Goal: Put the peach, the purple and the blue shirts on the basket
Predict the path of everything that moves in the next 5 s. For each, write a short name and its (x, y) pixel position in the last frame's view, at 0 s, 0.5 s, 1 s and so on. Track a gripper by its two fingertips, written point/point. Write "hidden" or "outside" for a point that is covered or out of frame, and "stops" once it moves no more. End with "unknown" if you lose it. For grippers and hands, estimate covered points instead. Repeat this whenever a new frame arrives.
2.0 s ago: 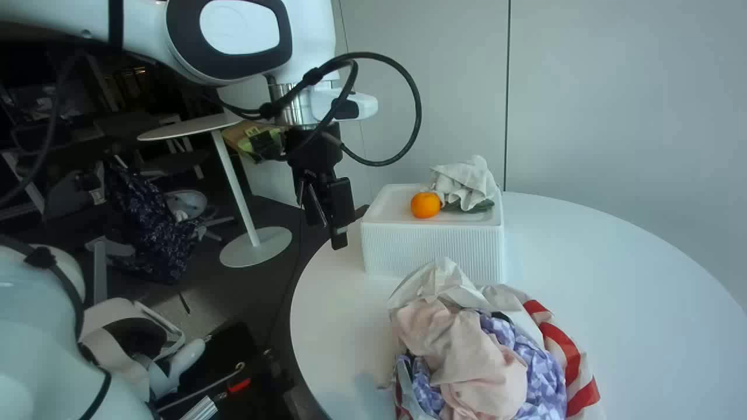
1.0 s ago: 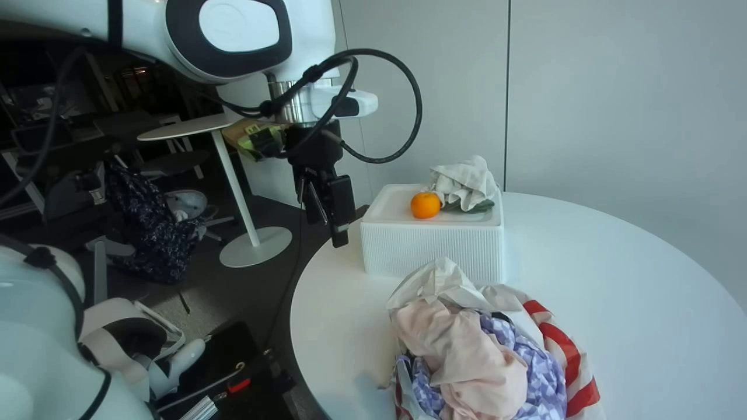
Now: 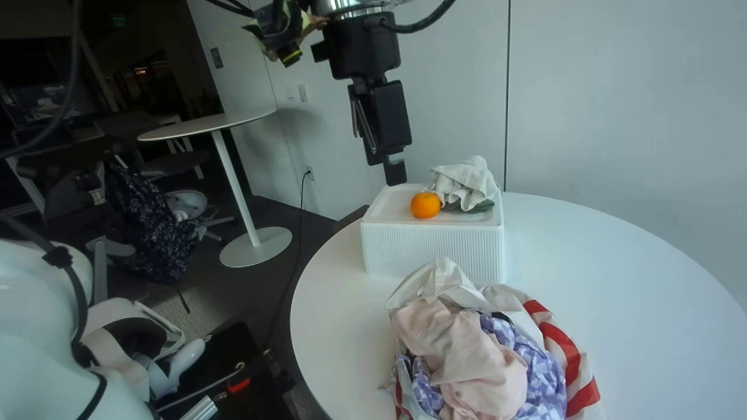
peach shirt: (463, 359) (463, 359) (463, 359) (466, 361) (474, 367) (480, 369) (484, 374) (481, 372) (476, 356) (504, 227) (476, 64)
gripper: (402, 182)/(382, 165) (459, 259)/(434, 229) (424, 301)/(409, 265) (417, 348)/(420, 309) (427, 375)/(446, 338) (439, 364)/(466, 332) (448, 368)/(469, 346) (459, 355)/(465, 350) (450, 330)/(456, 326) (455, 199)/(463, 196) (439, 50)/(442, 51)

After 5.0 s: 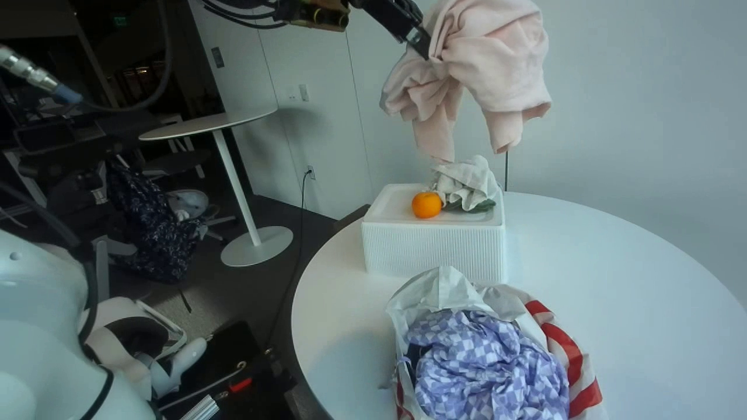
peach shirt: (476, 64) (437, 72) (427, 131) (434, 174) (428, 182) (428, 182) (428, 182) (428, 182) hidden (428, 182) (428, 182)
gripper: (439, 50)/(442, 51) (422, 60)/(422, 61) (420, 117)/(418, 118) (428, 139)/(421, 141) (450, 97)/(433, 100) (453, 125)/(443, 120) (412, 222)/(424, 205) (378, 327)/(411, 301) (408, 352)/(441, 325) (449, 363)/(478, 337) (441, 363)/(467, 341)

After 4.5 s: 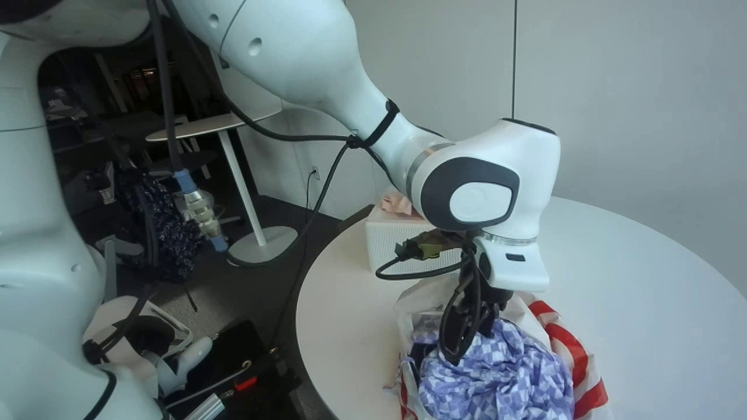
purple checkered shirt: (494, 373) (487, 370) (480, 367) (479, 363) (479, 363) (480, 364) (481, 366) (481, 367) (477, 370) (470, 371) (462, 361)
white and red plastic bag: (494, 357) (487, 355) (481, 352) stops
gripper: (451, 364)/(480, 337) (438, 363)/(464, 341) (436, 342)/(449, 330) (437, 290)/(438, 290) (424, 306)/(433, 302) (444, 339)/(466, 321) (447, 338)/(472, 318) (442, 340)/(461, 329) (442, 347)/(444, 346) (423, 351)/(426, 351) (415, 320)/(418, 321)

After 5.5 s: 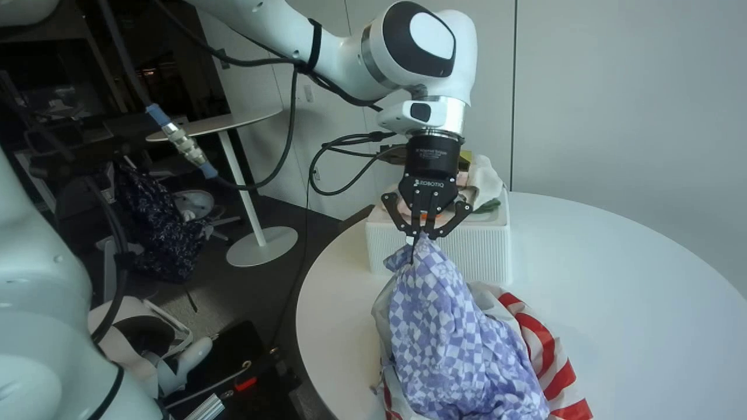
purple checkered shirt: (453, 343) (452, 270) (440, 197) (431, 155) (426, 155) (436, 175) (440, 193) (440, 205) stops
gripper: (416, 268)/(420, 268) (429, 156)/(432, 155) (422, 79)/(425, 77) (403, 42)/(405, 40) (420, 65)/(422, 63) (446, 94)/(448, 92) (440, 129)/(441, 128) (430, 165)/(430, 164) (425, 160)/(433, 155) (423, 119)/(436, 114) (455, 127)/(474, 130)

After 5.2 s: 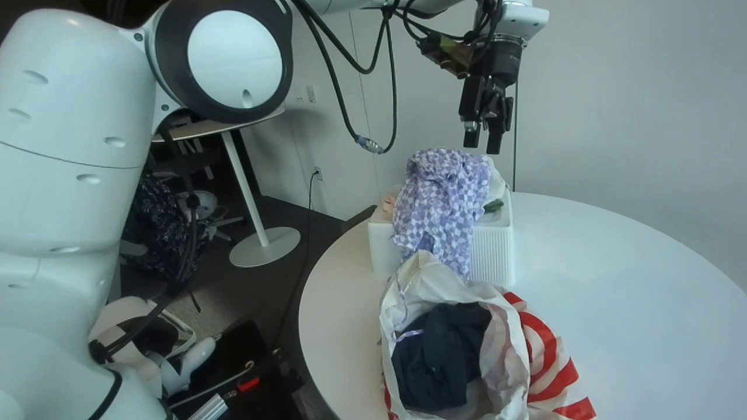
gripper: (470, 149)/(491, 156) (470, 156)/(491, 163) (497, 172)/(516, 167) (511, 214)/(535, 200) (476, 286)/(509, 270) (442, 375)/(481, 354) (471, 390)/(511, 367) (466, 378)/(505, 353) (463, 351)/(494, 319) (439, 307)/(465, 279) (443, 338)/(472, 311)

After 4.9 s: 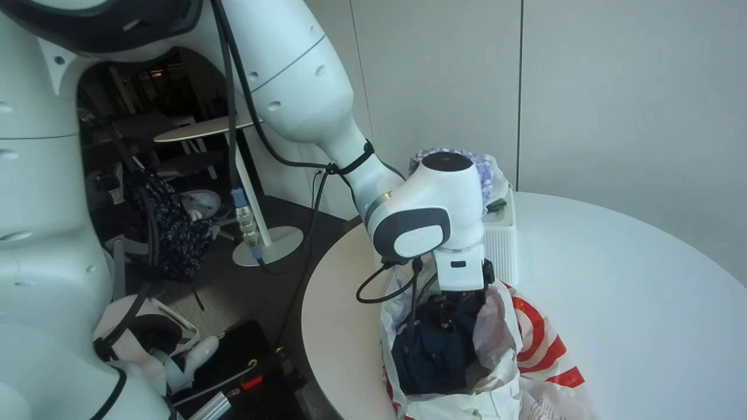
dark blue shirt: (435, 345) (434, 345) (428, 344) (429, 345) (431, 347) (436, 366) (441, 364) (444, 332) (448, 301) (475, 246) (477, 303)
white and red plastic bag: (482, 350) (482, 351) (475, 350) (476, 351) (478, 352) (477, 357) (479, 355) (484, 344) (489, 334) (512, 289) (508, 320)
gripper: (443, 330)/(472, 303) (430, 340)/(456, 313) (418, 342)/(442, 318) (423, 347)/(441, 330) (429, 344)/(433, 340) (439, 347)/(444, 343) (437, 345)/(444, 343) (420, 293)/(429, 291) (429, 223)/(439, 218) (449, 165)/(456, 159) (458, 244)/(467, 241)

